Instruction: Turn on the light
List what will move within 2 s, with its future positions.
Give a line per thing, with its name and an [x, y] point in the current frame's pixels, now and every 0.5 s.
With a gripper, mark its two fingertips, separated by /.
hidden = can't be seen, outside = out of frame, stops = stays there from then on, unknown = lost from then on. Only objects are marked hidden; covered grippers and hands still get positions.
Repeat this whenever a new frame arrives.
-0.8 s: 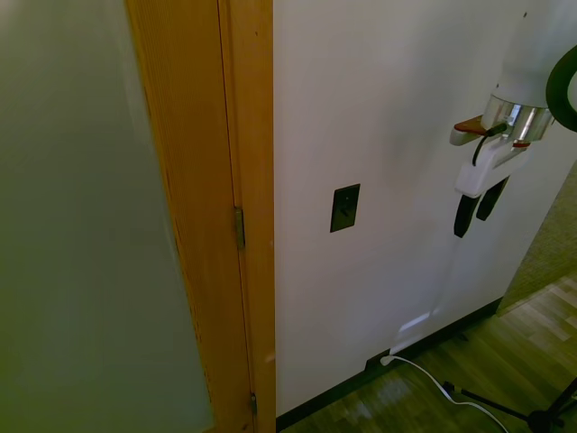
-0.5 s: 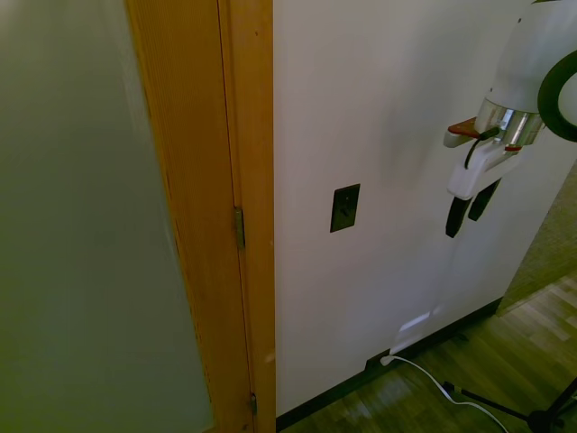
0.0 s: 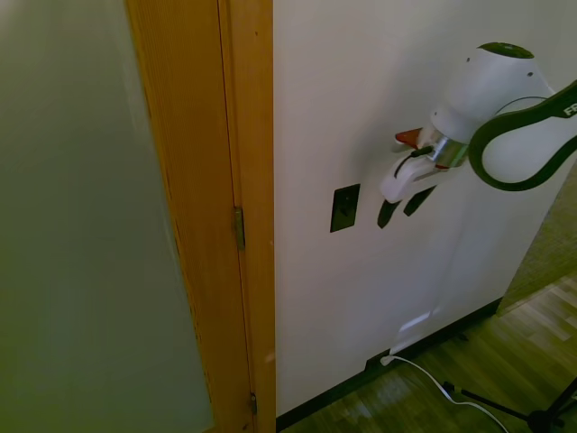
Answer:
robot gripper: [380, 226]/[407, 215] [339, 223]/[367, 213] [334, 224]/[361, 215] [337, 221]/[355, 215] [341, 218]/[350, 215]

